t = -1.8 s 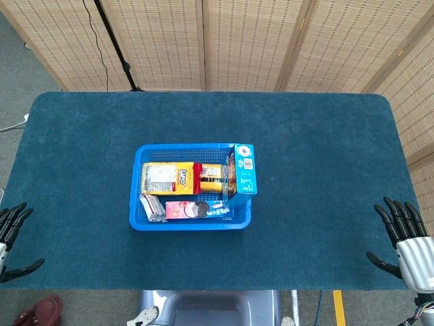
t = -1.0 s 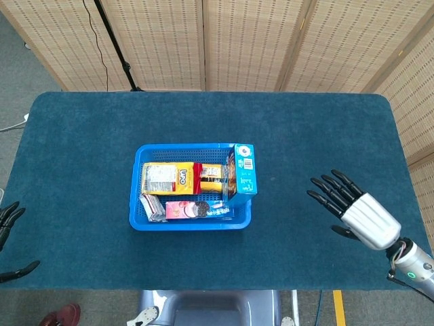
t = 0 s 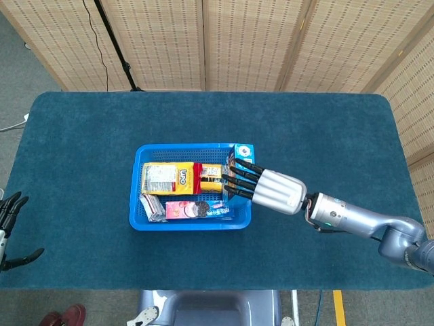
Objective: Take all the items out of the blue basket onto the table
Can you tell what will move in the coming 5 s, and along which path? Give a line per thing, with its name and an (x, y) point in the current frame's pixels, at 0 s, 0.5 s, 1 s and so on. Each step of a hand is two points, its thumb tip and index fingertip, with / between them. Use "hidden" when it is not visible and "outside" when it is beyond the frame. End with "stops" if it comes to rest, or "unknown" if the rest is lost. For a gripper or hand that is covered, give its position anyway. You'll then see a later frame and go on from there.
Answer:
light blue cookie box: (240, 175) (239, 178) (238, 180) (260, 132) (287, 129) (286, 138) (280, 142) stops
left robot hand: (43, 249)/(28, 198) (42, 248)/(26, 196) (42, 247)/(26, 196) (43, 248)/(27, 197) (44, 249)/(30, 197) (46, 248)/(33, 196) (67, 238)/(61, 185) (102, 224)/(109, 172) (144, 207)/(157, 160) (160, 202)/(176, 156) (168, 200)/(186, 158)
right robot hand: (252, 194)/(224, 187) (250, 198)/(224, 195) (249, 201)/(224, 201) (271, 160)/(245, 153) (292, 148)/(270, 135) (288, 165)/(266, 134) (306, 188)/(293, 143) (342, 213)/(340, 165) (365, 232)/(378, 183) (370, 229)/(385, 181) (370, 228)/(385, 179)

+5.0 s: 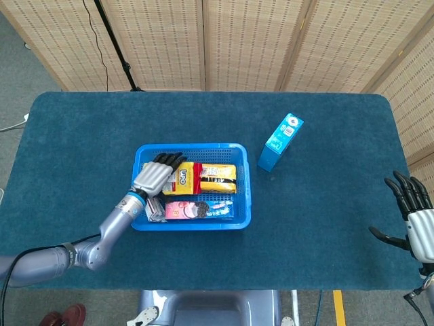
yellow and red Lipo bag: (172, 179) (174, 176) (119, 148) (109, 145) (114, 149) stops
left robot hand: (168, 200)/(186, 158) (177, 190)/(184, 155) (126, 162)/(120, 124) (108, 159)/(100, 116) (90, 179)/(79, 128) (56, 210)/(36, 158) (40, 219)/(14, 167) stops
right robot hand: (370, 228)/(385, 179) (368, 229)/(382, 180) (362, 232)/(375, 184) (357, 232)/(367, 183) (330, 225)/(330, 173) (273, 213)/(254, 163) (234, 203)/(213, 158) (213, 202)/(191, 159) (212, 198)/(190, 159) (211, 195)/(190, 163) (210, 195)/(195, 169)

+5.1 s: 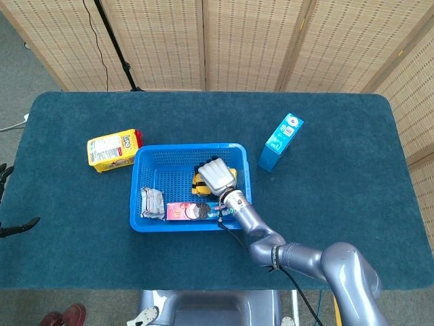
yellow packet with black stripe: (214, 181) (214, 168) (262, 176) (292, 186) (288, 199) stops
left robot hand: (39, 219)/(14, 167) (45, 221)/(22, 170) (49, 223)/(29, 172) (53, 225)/(34, 173) (54, 225)/(36, 174) stops
right robot hand: (210, 196)/(196, 170) (207, 185)/(193, 156) (254, 193)/(240, 164) (284, 198)/(267, 162) (264, 196)/(243, 148) (220, 215)/(193, 173) (210, 215)/(185, 180) (205, 215)/(182, 183) (207, 210)/(186, 169) (212, 213)/(186, 175) (212, 213)/(189, 184)

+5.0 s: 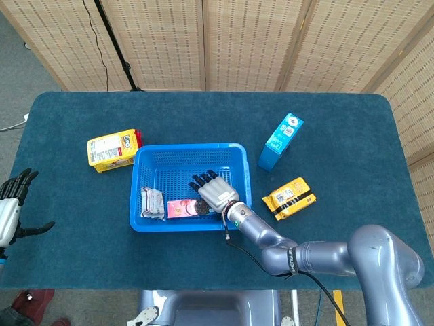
pink and blue Oreo box: (201, 206) (198, 206) (214, 188) (265, 165) (303, 190) (281, 238) stops
left robot hand: (54, 223)/(38, 173) (56, 224)/(40, 173) (58, 225)/(43, 175) (63, 229)/(50, 177) (70, 229)/(60, 176) (107, 223)/(112, 170) (136, 219)/(154, 170) (158, 226)/(177, 181) (155, 220)/(176, 176) (154, 218)/(175, 178) (153, 217)/(174, 179)
right robot hand: (212, 213)/(189, 184) (212, 214)/(193, 187) (229, 200)/(216, 172) (280, 183)/(271, 151) (313, 206)/(310, 176) (316, 218)/(310, 168) (344, 236)/(344, 186) (349, 236)/(353, 186) (350, 232)/(355, 183) (351, 230)/(356, 181) (351, 227)/(357, 179)

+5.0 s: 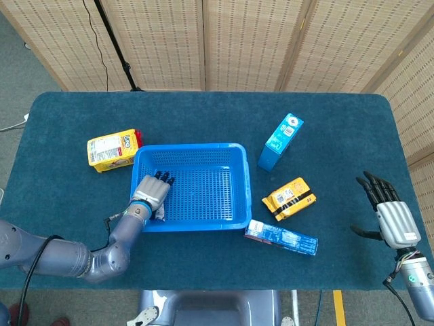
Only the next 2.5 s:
small white snack packet: (153, 204) (153, 202) (161, 190) (117, 175) (90, 194) (107, 199)
left robot hand: (153, 217)/(174, 179) (155, 211)/(168, 191) (163, 199)/(170, 184) (120, 184)/(121, 168) (87, 206)/(91, 174) (83, 213)/(77, 164)

